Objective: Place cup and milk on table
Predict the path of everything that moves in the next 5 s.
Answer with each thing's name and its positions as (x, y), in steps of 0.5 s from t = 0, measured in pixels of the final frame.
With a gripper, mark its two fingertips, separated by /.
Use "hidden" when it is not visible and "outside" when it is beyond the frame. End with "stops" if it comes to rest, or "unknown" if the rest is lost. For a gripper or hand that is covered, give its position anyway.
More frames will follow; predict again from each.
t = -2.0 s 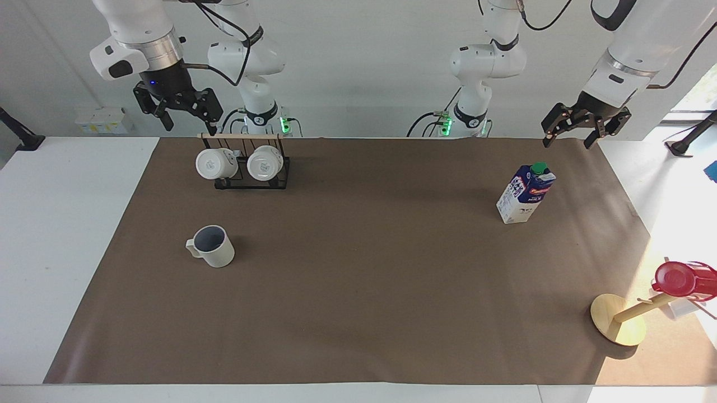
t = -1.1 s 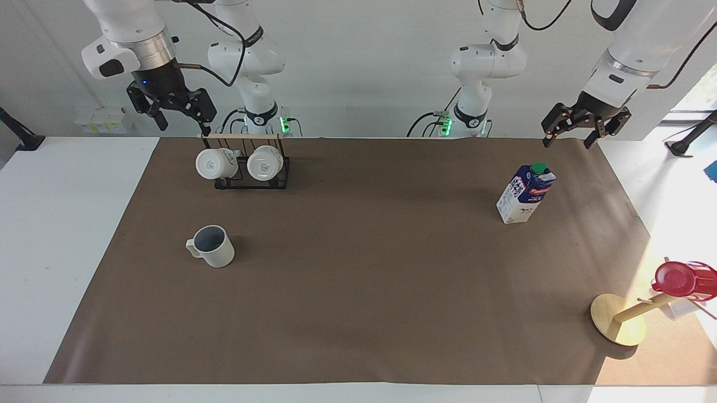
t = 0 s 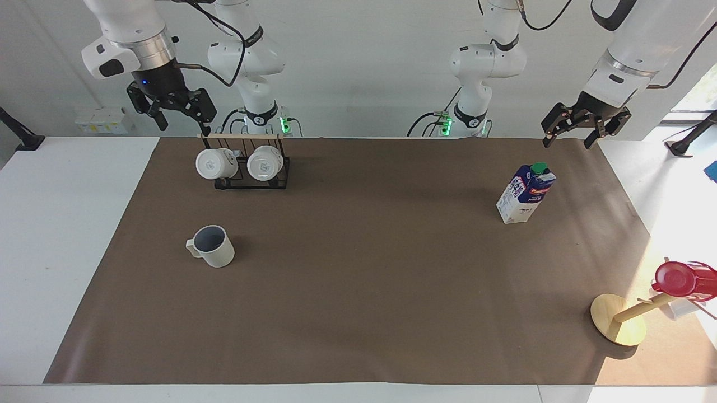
robot's right gripper: (166, 128)/(206, 133) (166, 128)/(206, 133) (166, 128)/(206, 133) (166, 131)/(206, 136) (171, 164)/(211, 169) (187, 198)/(224, 202) (201, 218)/(235, 222) (209, 233)/(241, 237) (215, 237)/(245, 241) (224, 242)/(234, 243) (229, 243)/(230, 243)

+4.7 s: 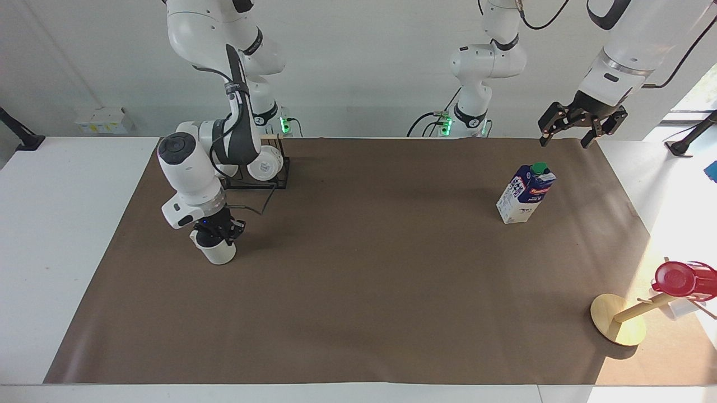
white mug with dark interior: (214, 244) (225, 240) (266, 229) (317, 218) (357, 214) (375, 214) (382, 213) stops
robot's left gripper: (545, 144)/(583, 145) (546, 143)/(584, 144) (547, 143)/(585, 144) (547, 144)/(585, 144) (546, 144)/(583, 145) (536, 139)/(573, 140) (536, 151)/(571, 151) (532, 162)/(565, 163) (523, 173)/(556, 175) (519, 177)/(548, 179) (525, 179)/(541, 180)
robot's right gripper: (228, 243)/(230, 243) (234, 239)/(235, 240) (287, 225)/(288, 225) (334, 213)/(336, 213) (372, 214)/(374, 214) (392, 213)/(394, 213) (397, 207)/(403, 208) (386, 205)/(415, 206) (343, 194)/(379, 198) (247, 182)/(284, 189) (160, 168)/(200, 174)

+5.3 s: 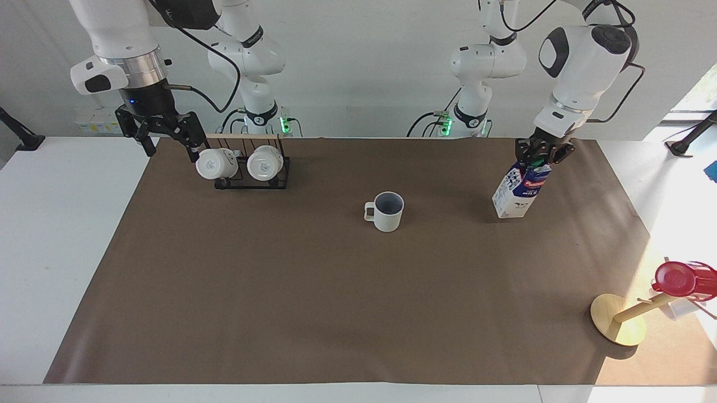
blue and white milk carton: (520, 188) (475, 183) (455, 191) (442, 195) (435, 197) stops
robot's left gripper: (523, 172)/(537, 172) (474, 162)/(488, 162) (451, 176)/(465, 176) (438, 180)/(452, 179) (432, 185)/(447, 184) (431, 185)/(448, 184) (425, 182)/(456, 180) (440, 168)/(473, 166) (498, 153)/(535, 152) (535, 140)/(573, 140) (535, 136)/(573, 136)
robot's right gripper: (153, 155)/(194, 161) (158, 143)/(198, 149) stops

